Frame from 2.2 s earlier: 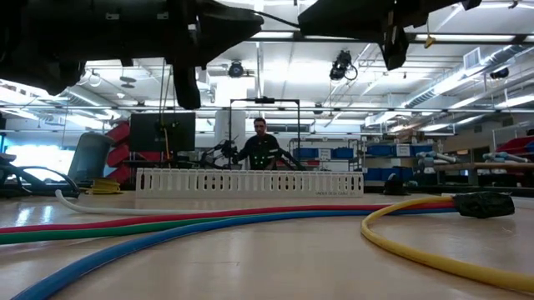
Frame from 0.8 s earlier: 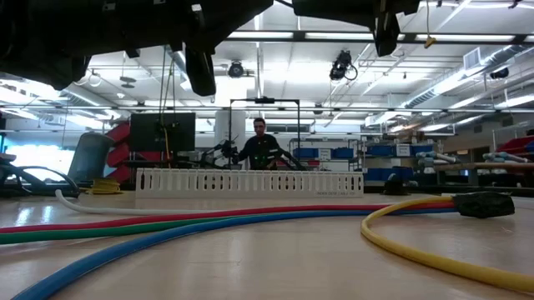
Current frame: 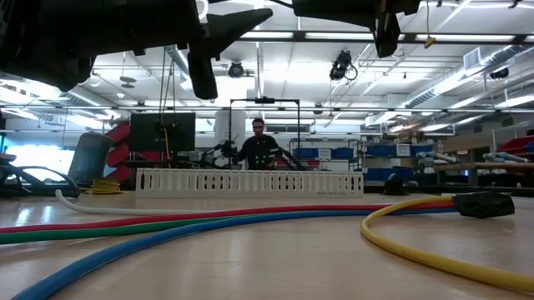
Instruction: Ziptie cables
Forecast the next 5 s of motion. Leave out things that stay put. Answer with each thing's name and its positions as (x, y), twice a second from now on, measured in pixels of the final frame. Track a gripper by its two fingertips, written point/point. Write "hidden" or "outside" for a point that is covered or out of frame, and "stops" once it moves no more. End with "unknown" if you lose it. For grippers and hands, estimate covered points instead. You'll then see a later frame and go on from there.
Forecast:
black zip tie: (265, 0) (258, 4) (250, 14) (242, 25) (236, 33) (234, 37) (233, 32) (228, 11) (226, 57) (229, 91) (229, 96)
robot's left gripper: (273, 9)/outside (273, 3)/(273, 1) (273, 13)/(273, 13) (273, 21)/(273, 21) (265, 34)/(265, 34) (268, 25)/(268, 25) (270, 33)/(270, 33) (272, 17)/(272, 17) (280, 58)/(280, 58) (287, 99)/(287, 99) (285, 99)/(285, 99)
robot's right gripper: (294, 2)/(294, 3) (297, 15)/(297, 15) (298, 15)/(299, 16) (298, 14)/(298, 15) (304, 13)/(306, 22) (336, 77)/(336, 79) (337, 79)/(336, 78) (337, 81)/(335, 78) (338, 82)/(335, 76) (314, 136)/(311, 129) (302, 109)/(301, 105)

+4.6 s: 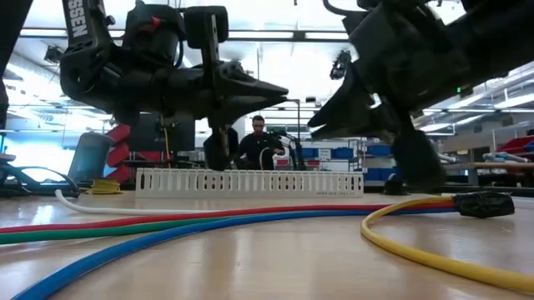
black zip tie: (230, 97) (229, 96) (224, 83) (224, 81) (224, 81) (224, 81) (225, 81) (225, 81) hidden hidden hidden
robot's left gripper: (286, 97)/(286, 97) (285, 96)/(285, 96) (282, 76)/(282, 76) (282, 76)/(282, 76) (283, 76)/(283, 76) (283, 76)/(283, 76) (283, 76)/(283, 76) (284, 76)/(284, 76) (296, 66)/(296, 66) (295, 69)/(295, 69) (298, 65)/(298, 65)
robot's right gripper: (312, 131)/(311, 124) (300, 109)/(299, 105) (294, 92)/(294, 91) (293, 90)/(291, 80) (288, 75)/(286, 65) (290, 80)/(287, 70) (281, 76)/(280, 72) (276, 75)/(275, 69) (277, 74)/(277, 72) (280, 71)/(280, 71) (295, 40)/(295, 40)

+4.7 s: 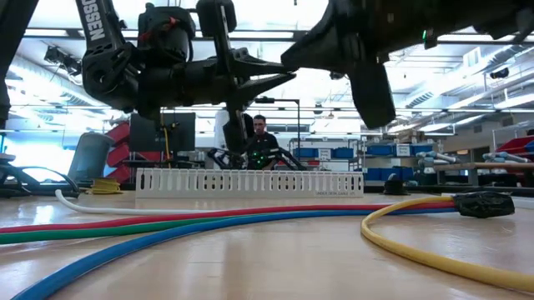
black zip tie: hidden hidden hidden (273, 102) (272, 102) (272, 104) (289, 91) (276, 82) (266, 96) (269, 110) (275, 176)
robot's left gripper: (297, 74)/(297, 74) (298, 56)/(298, 56) (287, 84)/(287, 84) (250, 70)/(250, 70) (265, 78)/(265, 78) (277, 68)/(279, 54) (268, 116)/(272, 99) (269, 127)/(273, 114) (288, 109)/(290, 96) (290, 106)/(292, 93) (270, 86)/(270, 83)
robot's right gripper: (283, 56)/(283, 56) (298, 37)/(298, 37) (304, 23)/(304, 23) (297, 9)/(297, 10) (290, 10)/(290, 10) (294, 10)/(294, 10) outside outside (267, 4)/(267, 4) (279, 1)/(279, 1) (291, 4)/(291, 4)

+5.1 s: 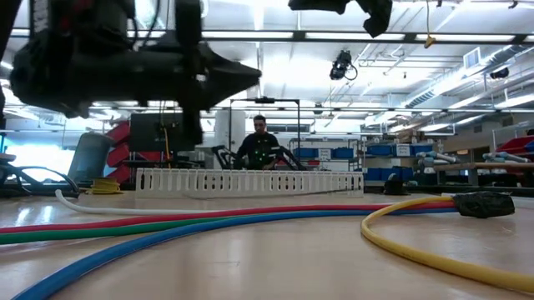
black zip tie: (277, 197) (280, 200) (282, 203) (282, 203) (287, 202) (278, 203) (278, 202) (280, 202) (280, 202) (288, 197) (281, 152)
robot's left gripper: (258, 77)/(258, 76) (202, 74)/(202, 73) (191, 71)/(191, 70) (192, 86)/(192, 85) (191, 89)/(192, 88) (191, 91)/(192, 90) (202, 109)/(202, 108) (231, 118)/(232, 117) (231, 118)/(231, 117) (231, 117)/(232, 117) (243, 102)/(244, 101)
robot's right gripper: (292, 0)/(292, 0) (348, 32)/(348, 32) (350, 146)/(350, 146) (373, 154)/(374, 155) (381, 207)/(381, 207) (378, 215)/(378, 215) (359, 165)/(359, 165) (377, 167)/(377, 166) (372, 211)/(373, 205) (367, 215)/(367, 215) (352, 140)/(352, 140)

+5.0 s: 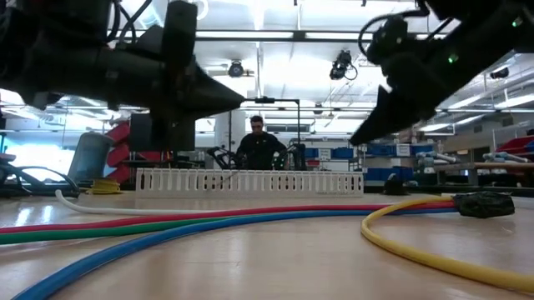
black zip tie: (281, 152) (284, 174) (287, 195) (288, 204) (288, 204) (287, 204) (284, 201) (270, 201) (253, 203) (235, 205) (232, 204)
robot's left gripper: (243, 102)/(244, 101) (264, 100)/(268, 90) (276, 54)/(279, 41) (269, 90)/(273, 80) (214, 119)/(217, 111) (229, 145)/(234, 142) (229, 146)/(235, 142) (240, 126)/(246, 118) (252, 123)/(257, 115) (251, 126)/(257, 118) (249, 134)/(254, 127)
robot's right gripper: (352, 140)/(352, 140) (334, 88)/(334, 88) (337, 68)/(337, 68) (371, 139)/(371, 139) (424, 185)/(422, 186) (402, 210)/(399, 207) (387, 213)/(387, 213) (348, 108)/(348, 108) (363, 142)/(363, 142) (371, 181)/(370, 180) (354, 228)/(354, 226)

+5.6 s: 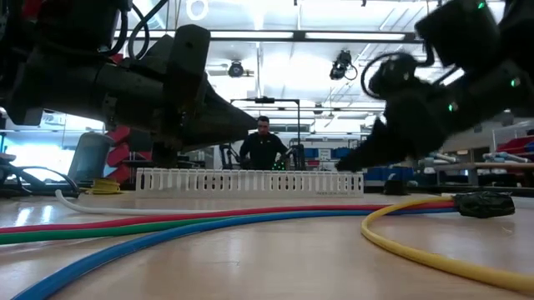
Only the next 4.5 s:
black zip tie: (238, 172) (247, 113) (247, 96) (243, 98) (243, 105) (245, 113) (233, 118) (208, 136) (192, 152) (190, 162)
robot's left gripper: (249, 134)/(254, 127) (253, 126)/(259, 116) (259, 104)/(262, 91) (259, 105)/(261, 93) (262, 99)/(262, 99) (271, 105)/(271, 105) (280, 100)/(280, 100) (283, 106)/(283, 106) (283, 116)/(283, 116) (280, 129)/(280, 129)
robot's right gripper: (338, 167)/(338, 167) (338, 107)/(338, 107) (338, 100)/(338, 100) (328, 92)/(328, 92) (338, 104)/(338, 104) (330, 90)/(330, 90) (329, 80)/(329, 83) (335, 75)/(333, 80) (298, 115)/(297, 111) (263, 157)/(261, 149)

